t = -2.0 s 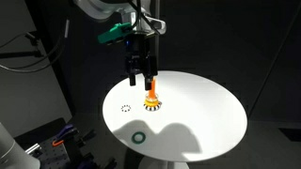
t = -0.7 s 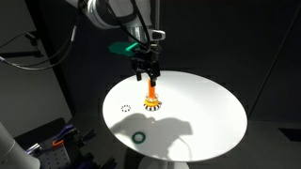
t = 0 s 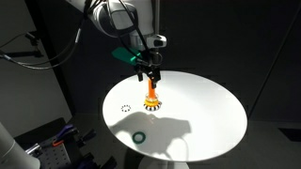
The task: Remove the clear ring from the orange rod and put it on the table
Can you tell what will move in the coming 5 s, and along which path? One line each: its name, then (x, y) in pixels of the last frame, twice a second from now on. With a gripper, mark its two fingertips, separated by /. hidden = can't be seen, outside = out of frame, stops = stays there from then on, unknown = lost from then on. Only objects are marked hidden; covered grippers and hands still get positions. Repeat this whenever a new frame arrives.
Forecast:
gripper: (153, 89)/(141, 82) (153, 89)/(141, 82) (154, 89)/(143, 83) (154, 89)/(143, 84) (154, 92)/(143, 88) (154, 96)/(143, 92) (155, 99)/(143, 95) (155, 101)/(144, 96) (155, 100)/(144, 96) stops

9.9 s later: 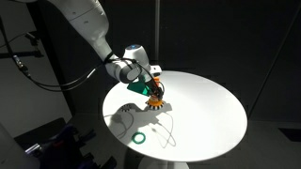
clear ring: (156, 98) (157, 96) (159, 88) (159, 78) (151, 72) (144, 78) (142, 91) (139, 104) (136, 110) stops
gripper: (160, 100)/(150, 96) (161, 99)/(151, 95) (164, 91)/(153, 88) (166, 80)/(155, 77) (158, 74)/(147, 71) (149, 82)/(139, 79) (147, 95)/(137, 91) (147, 106)/(136, 102) (142, 112)/(132, 107) (139, 109)/(128, 104) (138, 103)/(127, 99)

